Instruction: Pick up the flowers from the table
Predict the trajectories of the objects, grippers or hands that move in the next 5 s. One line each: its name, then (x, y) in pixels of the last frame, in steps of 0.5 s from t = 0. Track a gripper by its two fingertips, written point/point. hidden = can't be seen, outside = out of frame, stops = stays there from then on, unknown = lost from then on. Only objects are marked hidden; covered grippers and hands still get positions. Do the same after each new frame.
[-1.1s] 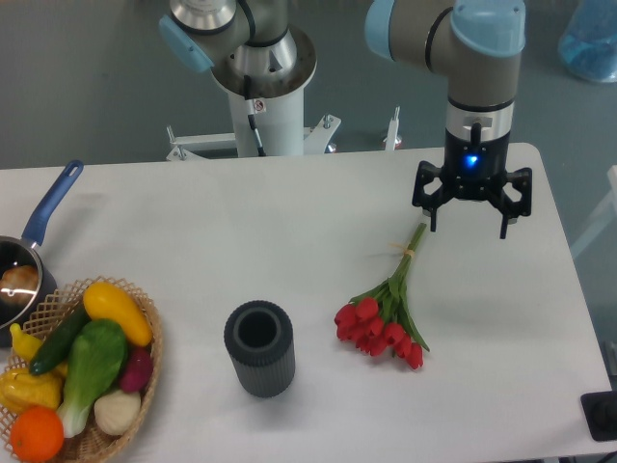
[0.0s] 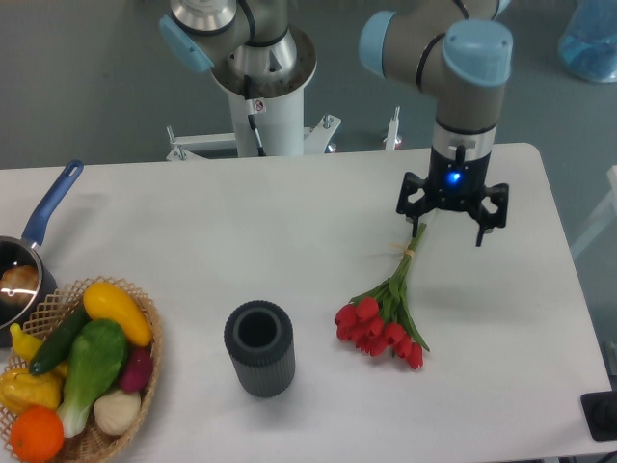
bunch of red tulips: (387, 310) (387, 310) (387, 310) (387, 310) (387, 310) (387, 310) (387, 310) (387, 310) (384, 308) (386, 308) (404, 316)
gripper: (475, 241)/(417, 233) (443, 254)/(394, 236) (434, 266)/(389, 243) (433, 272)/(390, 248) (428, 272)/(385, 248) (424, 273)/(382, 249) (420, 279)/(379, 254) (417, 274)/(387, 257) (411, 272)/(392, 261) (407, 269)/(399, 264) (423, 271)/(415, 267)

